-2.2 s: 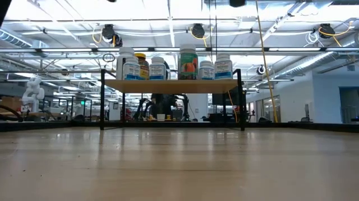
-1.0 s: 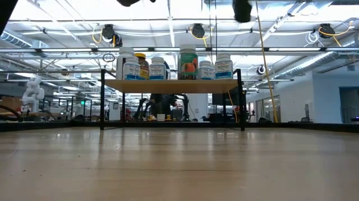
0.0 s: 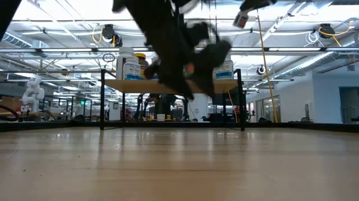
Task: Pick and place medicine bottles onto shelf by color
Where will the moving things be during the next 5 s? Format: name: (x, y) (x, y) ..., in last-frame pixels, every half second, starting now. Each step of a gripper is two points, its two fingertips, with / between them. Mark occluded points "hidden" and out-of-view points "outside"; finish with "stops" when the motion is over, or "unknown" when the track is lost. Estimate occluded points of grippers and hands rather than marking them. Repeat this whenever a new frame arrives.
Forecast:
white bottle with red label: (242, 19) (229, 45) (215, 70) (215, 72) stops
robot's left gripper: (195, 95)/(214, 94) (181, 119)/(199, 122) (181, 119)/(199, 122) (182, 119)/(199, 122) (194, 110)/(212, 109) (169, 53)/(179, 49) (120, 48)/(120, 48) (104, 51)/(104, 51) (102, 56)/(102, 55) (102, 64)/(102, 63) (99, 57)/(99, 57)
robot's right gripper: (240, 10)/(242, 12) (222, 54)/(224, 56) (219, 65)/(220, 67) (218, 65)/(220, 68) (228, 38)/(229, 42) (259, 28)/(256, 32) (267, 30)/(267, 30) (267, 30)/(267, 30) (270, 48)/(270, 48) (292, 28)/(292, 28) (287, 35)/(287, 35)

